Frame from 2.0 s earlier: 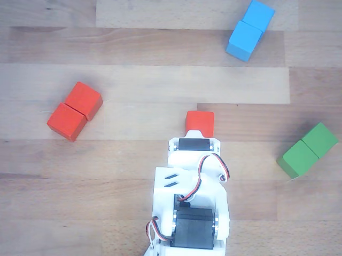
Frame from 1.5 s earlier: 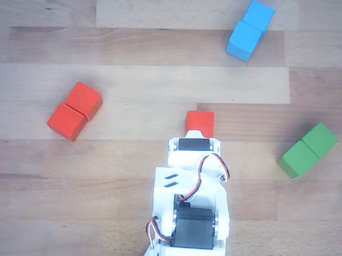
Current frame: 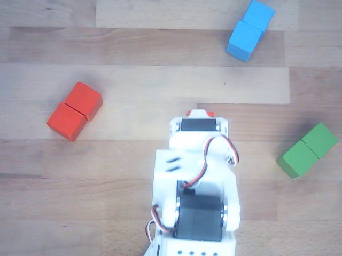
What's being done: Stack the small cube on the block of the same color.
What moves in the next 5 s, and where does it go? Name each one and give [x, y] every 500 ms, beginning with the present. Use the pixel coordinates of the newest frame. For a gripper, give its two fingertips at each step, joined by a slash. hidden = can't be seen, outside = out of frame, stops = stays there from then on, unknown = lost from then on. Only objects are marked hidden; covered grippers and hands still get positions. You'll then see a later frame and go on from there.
white robot gripper: [198, 110]/[198, 116] [201, 85]/[201, 92] [199, 89]/[199, 107] [197, 93]/[196, 123] [195, 80]/[194, 127] [197, 85]/[196, 135] [204, 93]/[200, 142] [203, 95]/[199, 141] [202, 98]/[199, 139] [202, 108]/[199, 138] [201, 114]/[199, 137]

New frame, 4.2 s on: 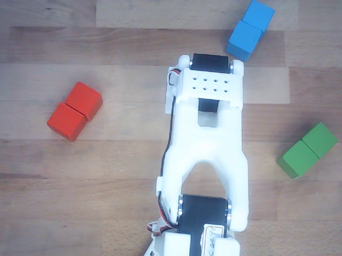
white robot gripper: [202, 105]/[199, 139] [201, 111]/[199, 137] [202, 96]/[201, 119] [167, 66]/[170, 89] [104, 65]/[114, 88] [89, 73]/[101, 95] [74, 81]/[87, 102] [64, 84]/[79, 106] [61, 80]/[80, 107] [58, 76]/[81, 108] [96, 67]/[114, 111]

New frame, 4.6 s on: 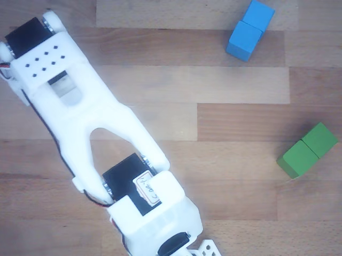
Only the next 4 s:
white robot gripper: [58, 76]/[81, 108] [106, 65]/[122, 112] [154, 55]/[163, 116] [193, 49]/[196, 121] [196, 61]/[197, 126] [200, 73]/[197, 132] [200, 89]/[198, 135] [199, 109]/[197, 136] [198, 128]/[197, 137]

